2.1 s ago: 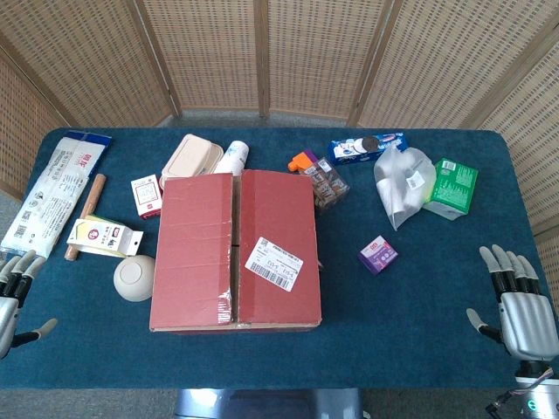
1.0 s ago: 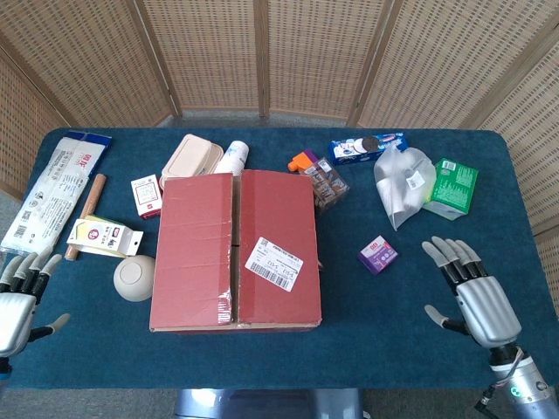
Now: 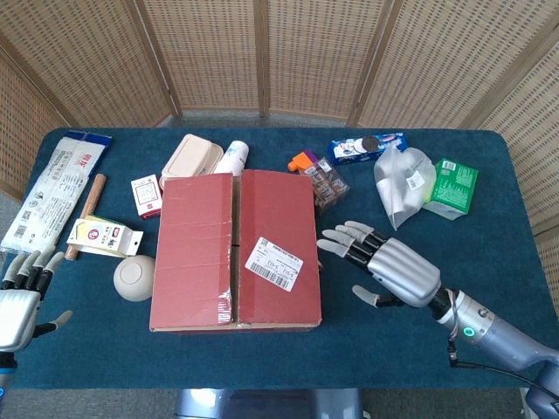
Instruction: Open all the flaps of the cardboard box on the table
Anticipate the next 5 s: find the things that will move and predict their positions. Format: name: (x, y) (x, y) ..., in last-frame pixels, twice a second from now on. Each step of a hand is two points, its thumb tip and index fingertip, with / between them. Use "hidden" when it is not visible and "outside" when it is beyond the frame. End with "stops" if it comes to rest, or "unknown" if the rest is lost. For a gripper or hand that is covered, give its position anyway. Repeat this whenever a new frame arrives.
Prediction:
right robot hand: (354, 288)/(318, 243) (318, 275)/(283, 248) (296, 301)/(247, 256) (298, 332)/(243, 286) (296, 335)/(242, 291) (284, 339)/(232, 297) (271, 334)/(224, 294) (258, 332)/(215, 295) (253, 327)/(212, 291) (256, 323)/(213, 290) (273, 318)/(224, 284)

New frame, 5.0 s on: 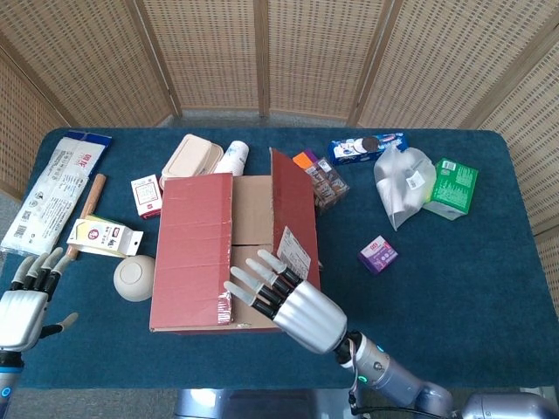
left robot hand: (77, 314)/(70, 257) (78, 315)/(72, 258) (79, 317)/(75, 258) (81, 318)/(77, 259) (82, 319)/(78, 260) (82, 319)/(78, 260) (83, 319)/(80, 261) (83, 319)/(79, 261) (82, 319)/(78, 260) (85, 317)/(80, 258) (95, 303)/(92, 244)
right robot hand: (274, 318)/(225, 284) (304, 314)/(244, 266) (321, 310)/(257, 263) (336, 307)/(272, 261) (336, 301)/(295, 257) (348, 301)/(309, 253) (323, 296)/(280, 251) (290, 289)/(245, 247) (279, 280)/(237, 233) (278, 268)/(244, 213) (305, 251)/(279, 191)

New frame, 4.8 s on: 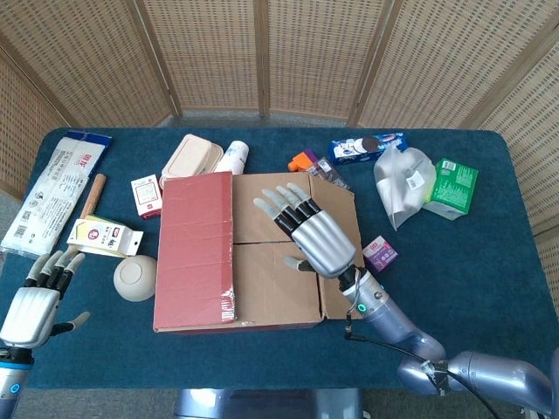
left robot hand: (88, 313)/(84, 255) (106, 288)/(105, 227) (152, 266)/(167, 205) (206, 262)/(234, 204) (243, 274)/(273, 231) (265, 285)/(289, 257) (264, 292)/(278, 270) (258, 295)/(270, 274) (248, 294)/(259, 275) (234, 289)/(245, 271) (200, 279)/(210, 260)
right robot hand: (285, 259)/(255, 201) (335, 239)/(314, 176) (406, 234)/(407, 168) (456, 254)/(473, 187) (489, 273)/(521, 207) (512, 285)/(554, 221) (517, 284)/(557, 222) (519, 283)/(557, 222) (520, 283)/(557, 222) (519, 284)/(557, 222) (516, 286)/(557, 222)

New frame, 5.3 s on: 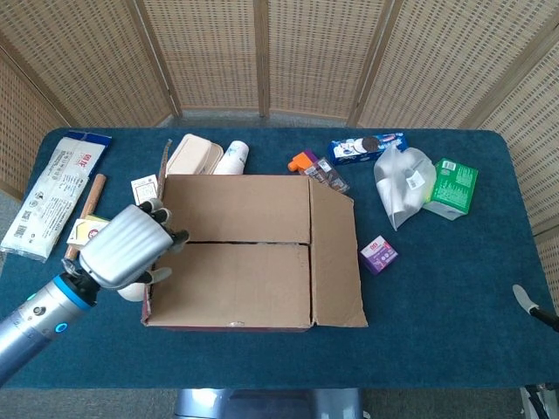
left robot hand: (170, 271)/(176, 251) (89, 265)/(86, 242) (88, 271)/(100, 227) (153, 258)/(171, 198) (188, 251)/(210, 194) (196, 242)/(219, 183) (192, 214)/(217, 149) (205, 167)/(227, 98) (208, 146)/(230, 78) (206, 173)/(221, 120) (219, 223)/(229, 185)
right robot hand: (514, 286)/(557, 223) (514, 285)/(557, 222) (507, 285)/(551, 222) (506, 284)/(549, 221) (508, 284)/(551, 220) (507, 284)/(551, 221) (506, 287)/(550, 223) (506, 286)/(547, 222) (504, 286)/(544, 222) (500, 287)/(539, 224) (496, 289)/(533, 225)

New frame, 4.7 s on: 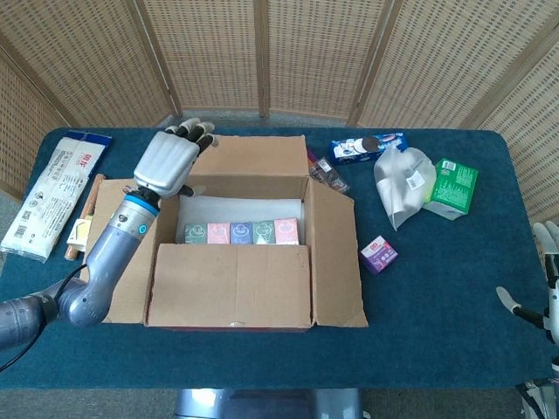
left robot hand: (204, 189)/(217, 142) (228, 246)/(237, 214) (242, 253)/(245, 221) (252, 248)/(235, 236) (257, 254)/(239, 240) (260, 262)/(242, 244) (262, 264)/(240, 245) (270, 268)/(247, 247) (284, 282)/(273, 257) (285, 296)/(278, 276) (289, 330)/(283, 313)
right robot hand: (499, 288)/(536, 224) (494, 289)/(530, 225) (494, 290)/(530, 225) (492, 292)/(528, 227) (492, 293)/(528, 228) (491, 293)/(527, 229) (489, 294)/(523, 230) (484, 297)/(515, 232) stops

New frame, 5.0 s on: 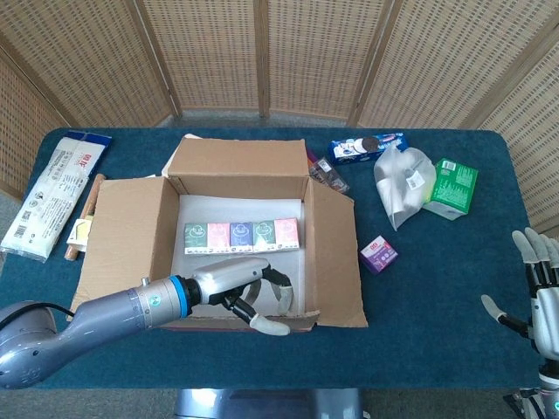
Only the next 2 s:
left robot hand: (289, 330)/(283, 313) (279, 366)/(279, 348) (267, 369)/(268, 353) (244, 318)/(268, 262) (183, 251)/(194, 171)

